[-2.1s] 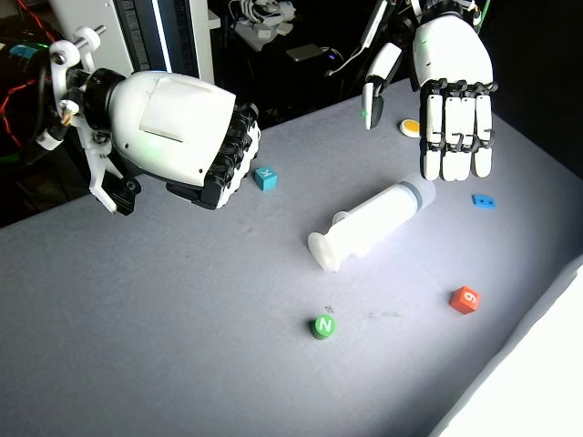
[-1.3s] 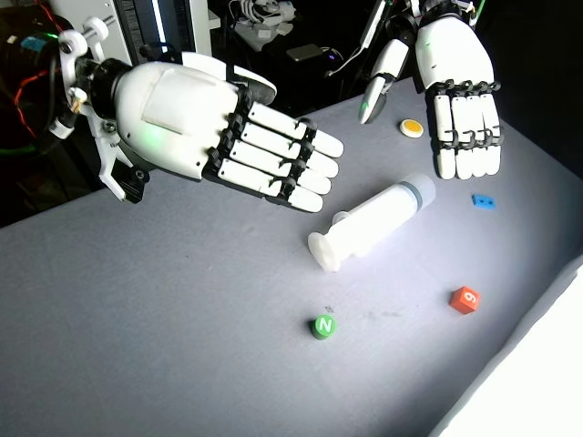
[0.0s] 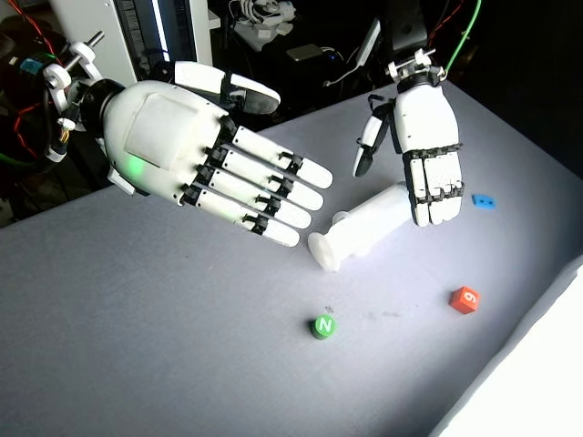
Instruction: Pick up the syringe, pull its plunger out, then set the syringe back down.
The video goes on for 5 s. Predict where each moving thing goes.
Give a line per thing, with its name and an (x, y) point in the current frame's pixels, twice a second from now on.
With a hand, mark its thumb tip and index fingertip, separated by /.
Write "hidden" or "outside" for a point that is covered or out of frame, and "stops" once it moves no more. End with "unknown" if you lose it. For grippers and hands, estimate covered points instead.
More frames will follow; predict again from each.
large plastic syringe: (372, 222) (372, 222) (372, 222) (371, 221) (370, 214) (371, 212) (384, 197) (392, 182) (389, 170) stops
left robot hand: (279, 103)/(332, 181) (277, 121)/(325, 197) (276, 132)/(323, 205) (277, 132)/(324, 204) (277, 129)/(325, 203) (281, 122)/(329, 198) (291, 108)/(343, 188) (304, 99)/(353, 190) (319, 106)/(357, 216) (308, 143)/(368, 210) (310, 181)/(380, 222)
right robot hand: (356, 177)/(422, 226) (355, 191)/(416, 240) (352, 203)/(407, 253) (349, 209)/(397, 255) (351, 208)/(382, 236) (351, 206)/(382, 234) (360, 189)/(395, 223) (365, 173)/(401, 214) (359, 164)/(393, 207) (364, 161)/(401, 205) (366, 160)/(403, 205)

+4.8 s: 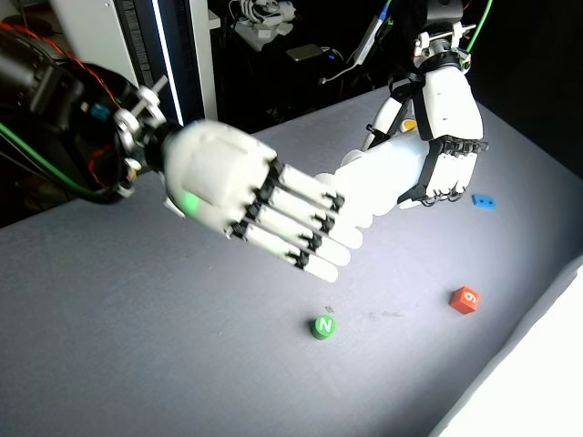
large plastic syringe: (391, 173) (397, 168) (391, 168) (386, 166) (382, 163) (376, 161) (371, 161) (366, 167) (361, 171) (354, 179) (348, 187)
left robot hand: (305, 183)/(372, 221) (321, 177)/(399, 224) (323, 178)/(411, 218) (329, 181)/(387, 209) (325, 178)/(357, 199) (316, 176)/(348, 195) (306, 176)/(340, 194) (293, 184)/(329, 202) (280, 192)/(316, 211) (266, 202)/(302, 221) (253, 213)/(289, 232)
right robot hand: (364, 161)/(401, 206) (371, 157)/(408, 205) (364, 156)/(402, 203) (362, 154)/(398, 203) (359, 150)/(393, 200) (354, 147)/(388, 199) (353, 146)/(386, 198) (357, 147)/(392, 199) (362, 147)/(398, 200) (364, 148)/(401, 200) (366, 149)/(404, 200)

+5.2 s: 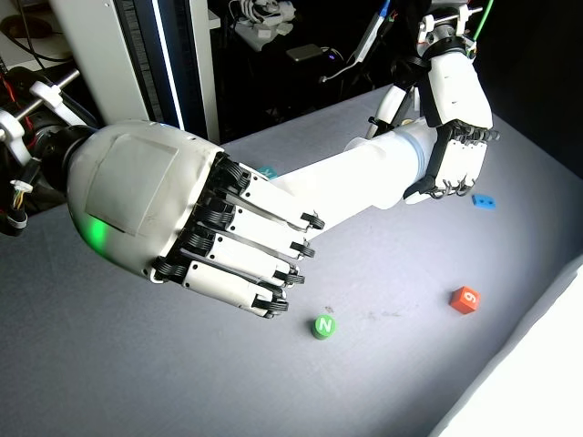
large plastic syringe: (345, 190) (347, 191) (348, 192) (349, 192) (348, 202) (347, 209) (345, 219) (344, 230) stops
left robot hand: (248, 217)/(283, 236) (264, 198)/(294, 286) (281, 180)/(304, 336) (291, 151)/(316, 350) (294, 133)/(321, 318) (291, 127)/(319, 298) (291, 127)/(321, 291) (291, 129)/(324, 287) (291, 132)/(325, 285) (292, 132)/(325, 282) (293, 133)/(318, 275)
right robot hand: (367, 149)/(405, 200) (368, 149)/(406, 200) (369, 149)/(407, 199) (370, 149)/(409, 198) (374, 161)/(408, 205) (370, 177)/(396, 217) (363, 189)/(396, 233) (357, 200)/(400, 248) (355, 207)/(402, 253) (354, 198)/(408, 244) (355, 186)/(417, 229)

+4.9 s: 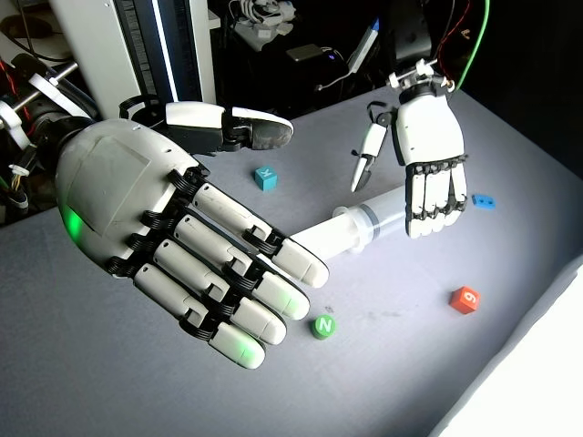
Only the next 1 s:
left robot hand: (292, 132)/(325, 280) (295, 139)/(288, 252) (278, 185)/(243, 197)
right robot hand: (353, 191)/(414, 238) (359, 164)/(429, 195) (389, 164)/(416, 160)

